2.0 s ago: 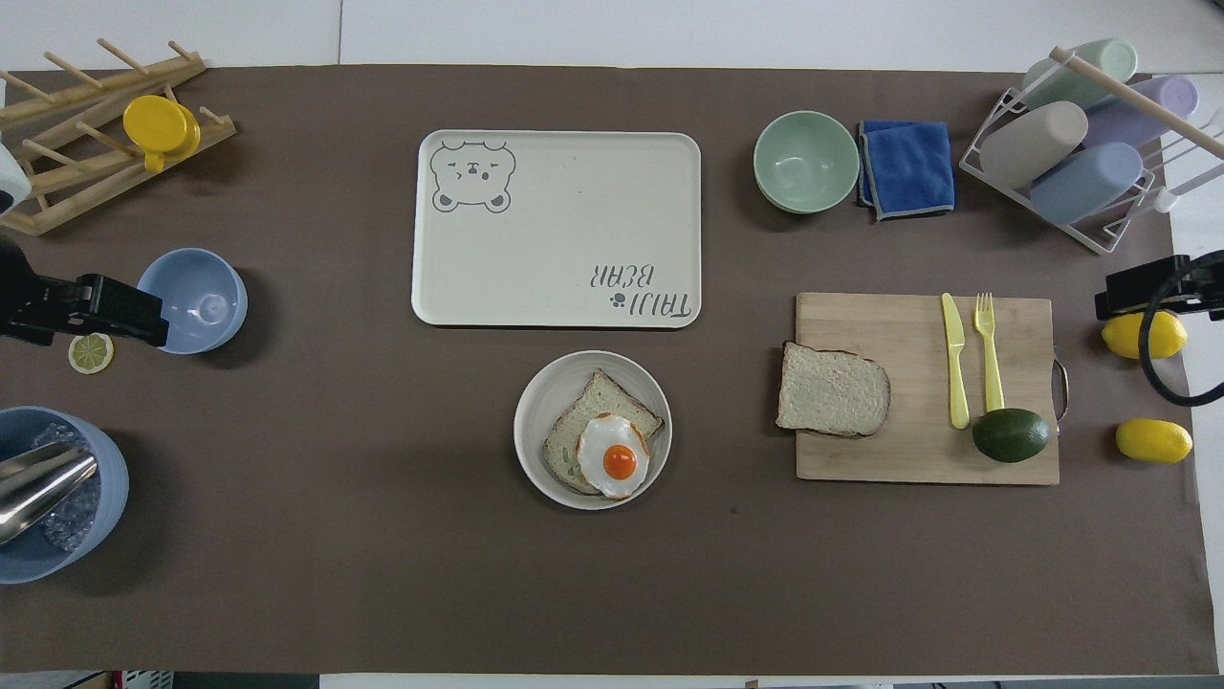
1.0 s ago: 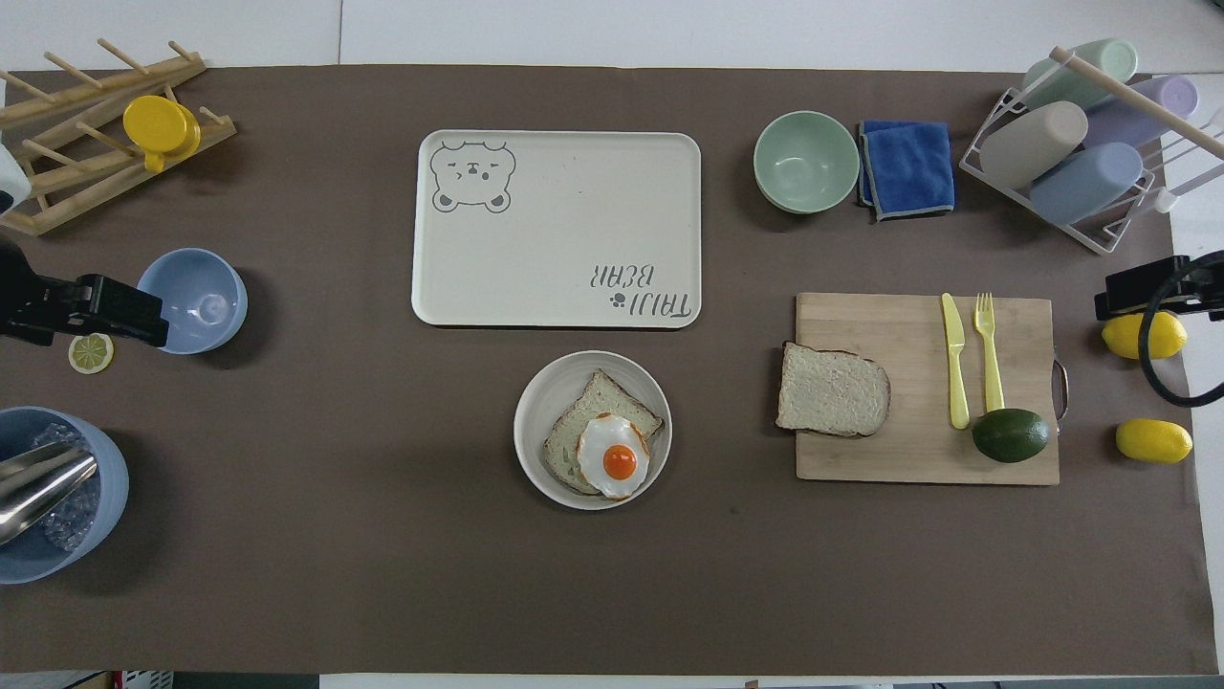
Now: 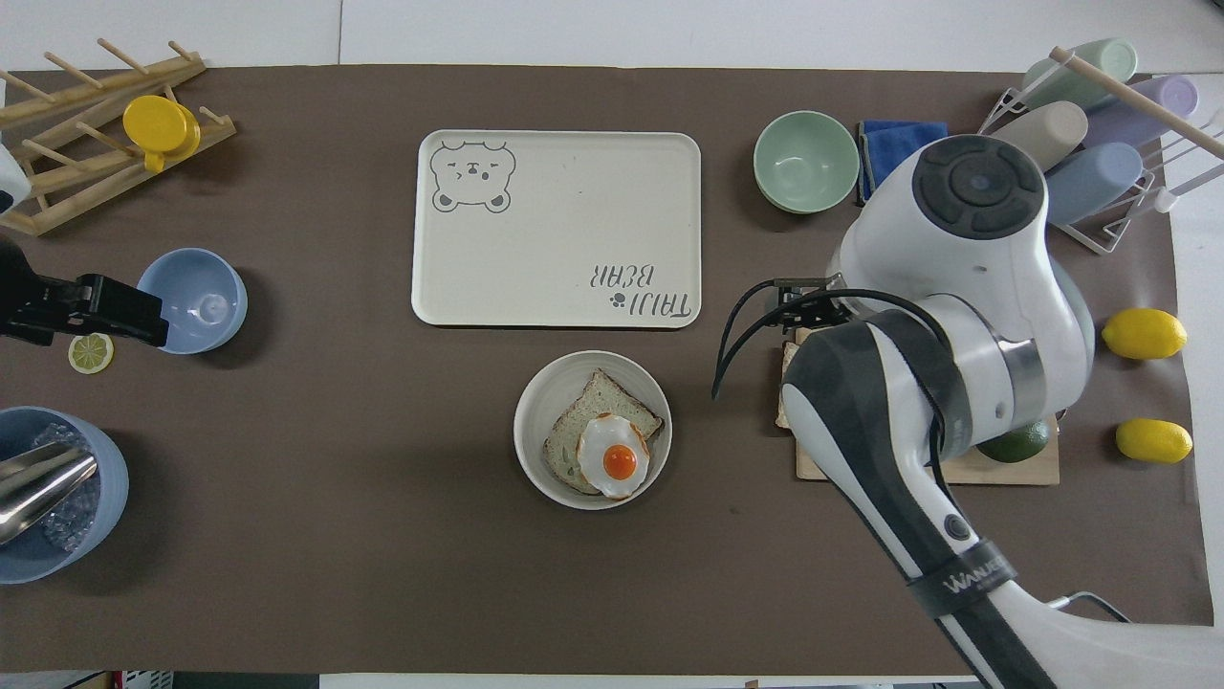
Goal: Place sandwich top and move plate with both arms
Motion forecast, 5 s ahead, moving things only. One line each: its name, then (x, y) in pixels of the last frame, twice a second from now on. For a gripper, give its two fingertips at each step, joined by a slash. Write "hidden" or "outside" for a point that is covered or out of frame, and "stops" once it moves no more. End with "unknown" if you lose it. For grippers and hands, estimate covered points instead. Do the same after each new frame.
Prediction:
plain bread slice: (832, 390) hidden hidden hidden hidden hidden (832, 390) (832, 390) (831, 390) (818, 394) (750, 418)
robot's right gripper: (869, 330)/(787, 325) (825, 354)/(752, 348) (824, 369)/(754, 365) (825, 377)/(757, 374) (825, 381)/(768, 382) (818, 384)/(760, 388) (805, 394)/(752, 402) (818, 389)/(766, 399) (810, 394)/(780, 400) (796, 398)/(788, 400) (732, 437)/(725, 439)

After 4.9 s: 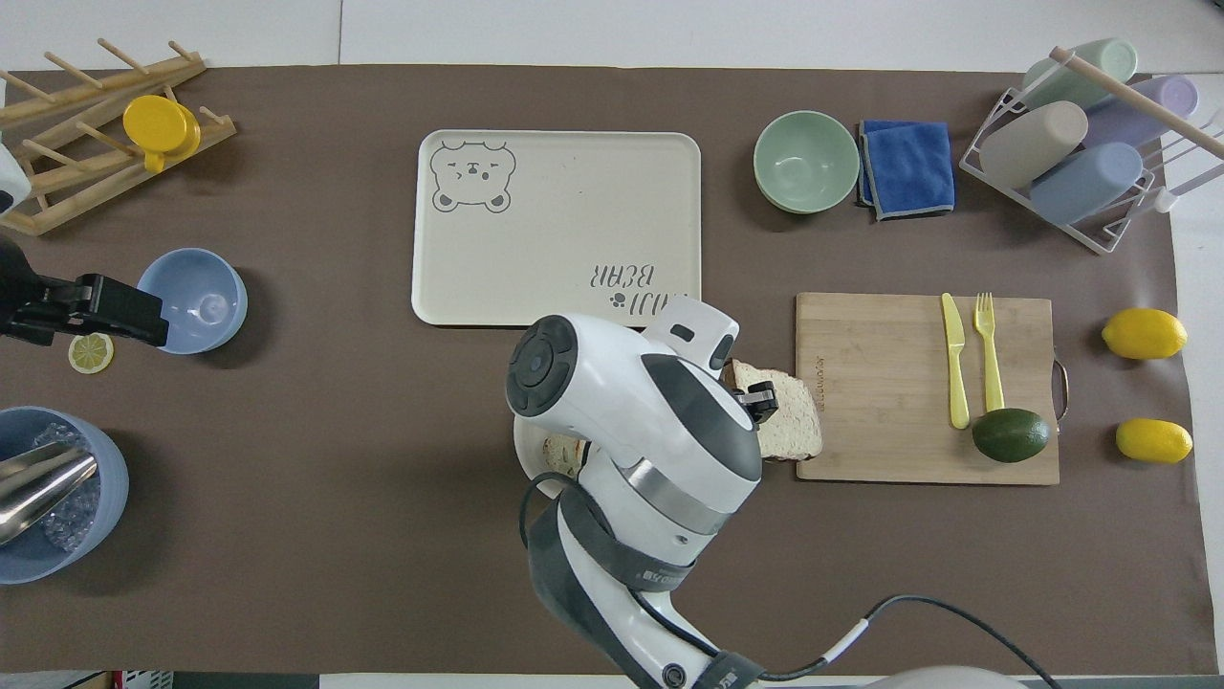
plain bread slice: (767, 410) (693, 448) (635, 433) (615, 426) (608, 425) hidden (595, 427) stops
robot's left gripper: (154, 330)/(44, 331) (154, 330)/(44, 331) (154, 330)/(44, 331) (152, 331)/(43, 331) (152, 331)/(42, 332) (151, 330)/(41, 331) (203, 339)/(101, 343) (383, 373)/(298, 371) (489, 403)/(417, 399) (521, 430)/(458, 427) (525, 440)/(476, 439)
robot's right gripper: (753, 419)/(746, 421) (681, 464)/(674, 467) (621, 443)/(614, 445) (593, 437)/(586, 439) (592, 434)/(560, 442) (664, 369)/(581, 379) (834, 314)/(739, 314) (1038, 309)/(932, 308) (1109, 321)/(1002, 327) (1138, 331)/(1030, 333) (1155, 331)/(1049, 327)

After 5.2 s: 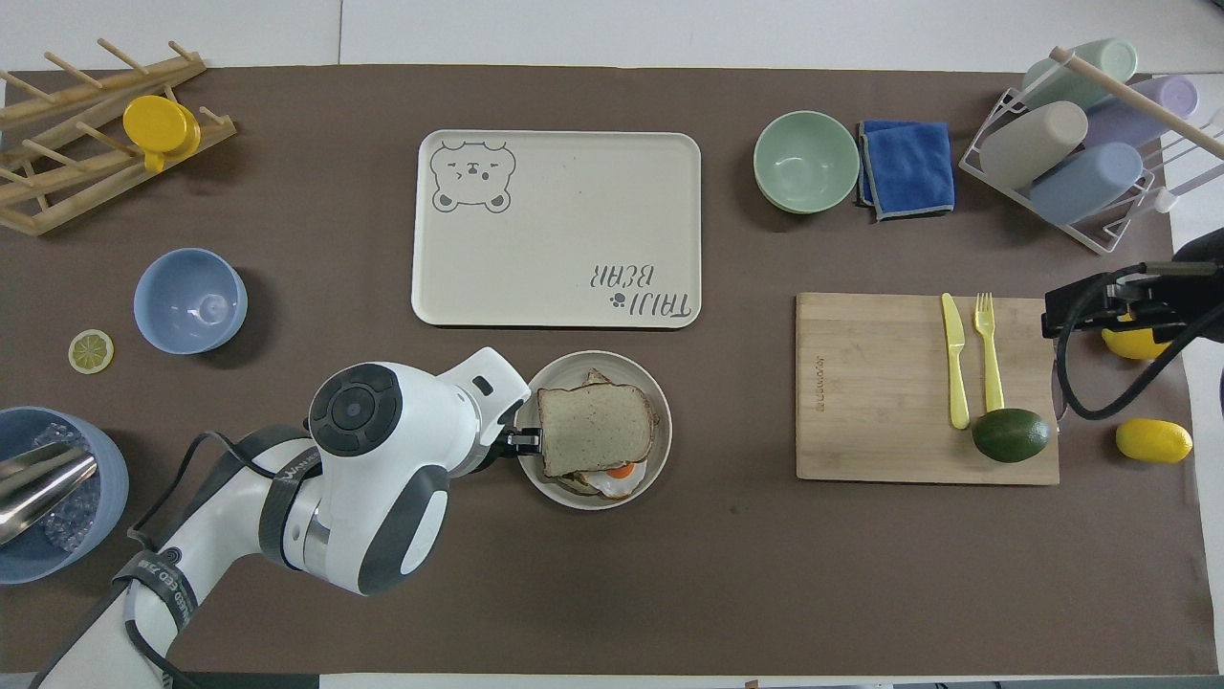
plain bread slice: (595, 427) (595, 427) (595, 427) (595, 431) (590, 423) (560, 364) (527, 277) (513, 199) (539, 188) (547, 195) (547, 199)
round white plate: (593, 429) (593, 429) (593, 429) (595, 435) (589, 427) (557, 371) (526, 286) (513, 208) (539, 196) (547, 203) (547, 205)
bread slice with fried egg: (602, 434) (602, 434) (602, 434) (602, 438) (597, 432) (566, 377) (536, 292) (523, 214) (547, 202) (555, 209) (555, 211)
robot's left gripper: (529, 440)/(483, 440) (536, 441)/(499, 442) (533, 440)/(504, 440) (524, 437)/(517, 437) (522, 436)/(519, 436) (474, 373)/(471, 374) (418, 276)/(414, 277) (428, 216)/(425, 217) (467, 203)/(464, 204) (475, 217)/(472, 218) (477, 202)/(444, 213)
robot's right gripper: (1155, 331)/(1050, 326) (1156, 327)/(1051, 322) (1166, 312)/(1057, 308) (1165, 299)/(1056, 296) (1191, 304)/(1082, 296) stops

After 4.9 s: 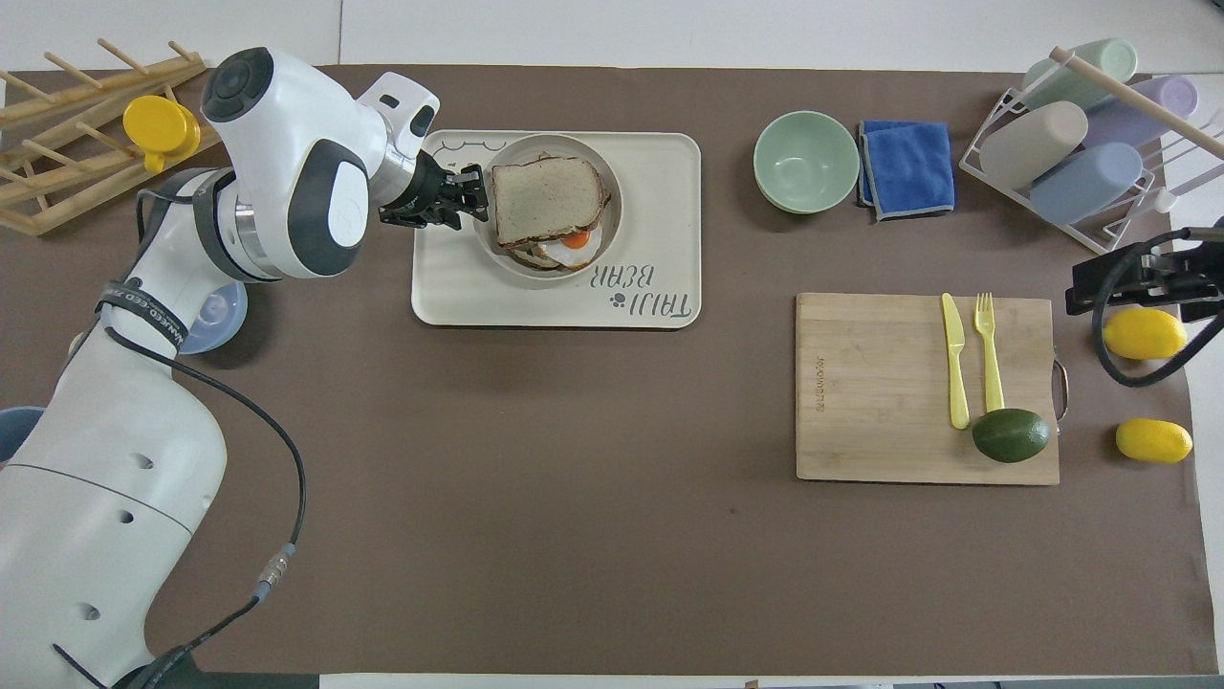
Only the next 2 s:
robot's left gripper: (479, 209)/(459, 216) (389, 162)/(321, 186) (241, 186)/(149, 209) (162, 260)/(53, 286) (195, 334)/(89, 348)

